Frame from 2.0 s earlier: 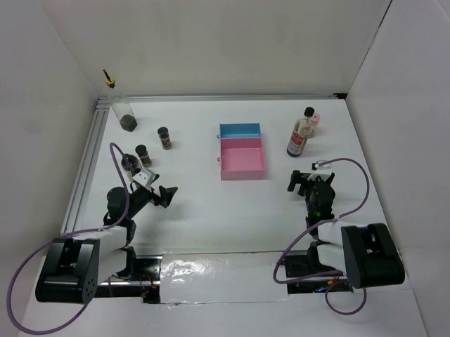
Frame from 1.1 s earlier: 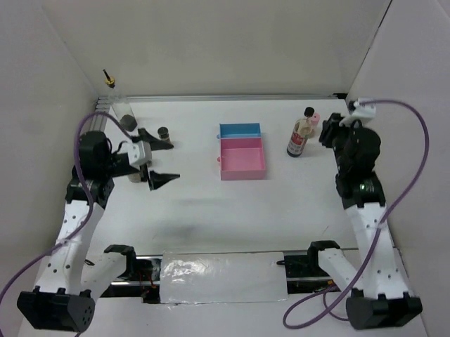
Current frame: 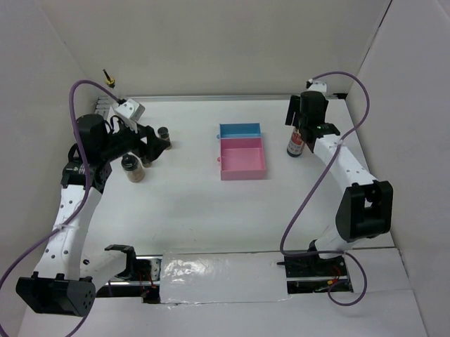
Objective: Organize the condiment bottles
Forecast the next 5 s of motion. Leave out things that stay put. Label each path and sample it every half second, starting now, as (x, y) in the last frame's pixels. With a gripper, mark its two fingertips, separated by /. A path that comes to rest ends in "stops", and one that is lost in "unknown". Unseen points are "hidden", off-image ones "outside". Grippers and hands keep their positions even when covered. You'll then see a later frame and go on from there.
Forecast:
red-labeled bottle with black cap: (300, 135) (297, 135) (266, 108) (255, 107) (251, 111) (252, 118) stops
robot's left gripper: (153, 130)/(170, 142) (154, 132)/(171, 143) (155, 135)/(172, 145) (155, 135)/(172, 145) (155, 134)/(172, 145) (155, 134)/(172, 145) (150, 134)/(170, 144) (137, 124)/(159, 129) (110, 97)/(134, 97) (99, 86)/(123, 88) (103, 85)/(124, 89)
robot's right gripper: (292, 116)/(312, 119) (296, 116)/(305, 117) (266, 87)/(276, 86) (249, 92)/(258, 92) (246, 88)/(256, 88) (251, 100)/(260, 100) (246, 102)/(262, 102) (242, 102)/(265, 101) (258, 81)/(284, 80) (257, 85)/(282, 82) (253, 89)/(279, 85)

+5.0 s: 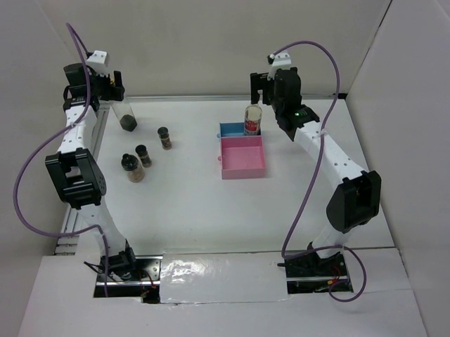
glass dispenser with gold spout: (122, 108) (122, 108) (145, 101) (176, 97) (223, 100) (225, 106) (229, 109) (230, 112) (230, 115) stops
robot's left gripper: (102, 85)/(124, 89) (110, 86)/(121, 88) (115, 84)/(123, 85) (177, 68)/(184, 72) (219, 75)/(223, 81) (225, 81)/(228, 88) (230, 83)/(232, 90) (231, 88)/(233, 94) (231, 93)/(233, 99) (230, 99)/(232, 106) (229, 95)/(233, 112)
robot's right gripper: (254, 89)/(279, 85) (253, 85)/(279, 81) (253, 87)/(279, 84) (289, 77)/(315, 83) (288, 87)/(314, 91) (286, 90)/(311, 92) (285, 97)/(310, 98) (287, 98)/(312, 100) (290, 101)/(315, 103) (303, 109)/(326, 116) (306, 112)/(328, 119)

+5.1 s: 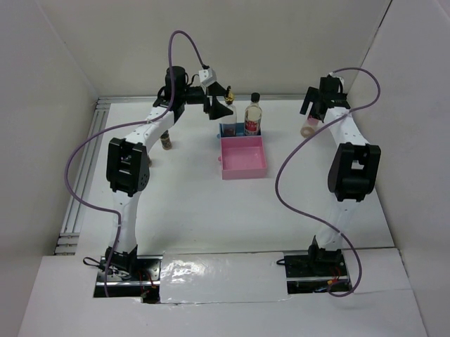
pink-lidded spice jar: (311, 125) (311, 125) (317, 128) (277, 138) (252, 146) stops
robot's left gripper: (229, 95)/(233, 112) (226, 82)/(231, 102) (204, 73)/(213, 91) (148, 86)/(168, 97) (140, 106)/(161, 115) (136, 107)/(158, 116) (135, 108)/(156, 116) (122, 118)/(146, 124) (110, 153)/(133, 158) (115, 162)/(137, 167) (121, 161)/(139, 165)
robot's right gripper: (307, 112)/(328, 119) (307, 118)/(323, 122) (312, 121)/(324, 123) (276, 116)/(291, 114) (243, 144)/(255, 139) (244, 144)/(256, 141) (246, 142)/(259, 140) (241, 144)/(263, 140) (240, 135)/(263, 131) stops

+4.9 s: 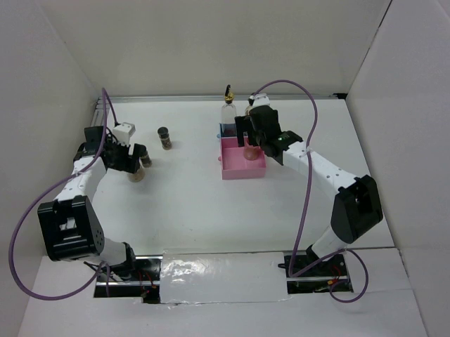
wide black-lidded spice jar: (132, 168) (134, 171) (169, 165) (218, 151) (234, 144) (233, 148) stops
robot's left gripper: (119, 160)/(139, 166) (124, 162)/(139, 167) (164, 151)/(172, 163) (227, 129)/(231, 143) (230, 130)/(236, 143) (230, 138)/(236, 151) (230, 137)/(236, 150) (230, 135)/(238, 152) (231, 129)/(239, 147) (228, 127)/(236, 146) (158, 114)/(176, 128)
robot's right gripper: (241, 136)/(265, 132) (243, 136)/(267, 132) (253, 129)/(277, 127) (265, 129)/(290, 130) (272, 131)/(297, 133) (273, 133)/(299, 135) (274, 134)/(299, 136) (273, 134)/(298, 136) (271, 135)/(296, 135) (267, 136)/(292, 136) (262, 138)/(287, 136)

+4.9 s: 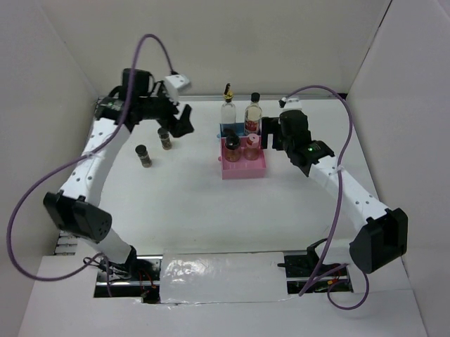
small black-capped spice shaker: (143, 156) (143, 156) (143, 156) (146, 155) (209, 148) (246, 153) (255, 151) (253, 157) stops
robot's left gripper: (179, 113)/(194, 129) (128, 135)/(147, 142) (132, 145)/(148, 153) (137, 149)/(147, 153) (206, 134)/(211, 144) (250, 147)/(253, 157) (255, 142)/(258, 152) (253, 149)/(257, 159) (253, 150)/(257, 162) (254, 146)/(260, 165) (211, 109)/(222, 126)
robot's right gripper: (264, 137)/(289, 136) (254, 141)/(278, 137) (249, 143)/(273, 139) (251, 143)/(275, 139) (259, 138)/(283, 138) (280, 139)/(305, 142) (284, 142)/(309, 146) stops

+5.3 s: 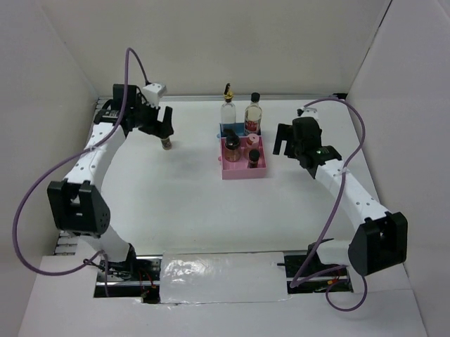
small black-capped spice shaker: (165, 138) (165, 138) (165, 138) (165, 139) (165, 139) (170, 141) (222, 147) (235, 154) (232, 159) stops
robot's left gripper: (154, 123)/(173, 131) (153, 125)/(172, 129) (159, 129)/(178, 133) (159, 133)/(177, 136) (158, 132)/(170, 135) (163, 134)/(173, 137) (219, 136)/(224, 147) (235, 145)/(238, 155) (231, 155)/(235, 165) (231, 153)/(237, 169) (233, 123)/(243, 143)
robot's right gripper: (278, 146)/(302, 149) (277, 146)/(301, 150) (289, 161)/(307, 169) (282, 169)/(300, 176) (284, 169)/(301, 176) (285, 166)/(303, 173) (289, 160)/(307, 166) (291, 159)/(310, 166) (291, 160)/(310, 166) (291, 159)/(311, 167) (293, 154)/(313, 162)

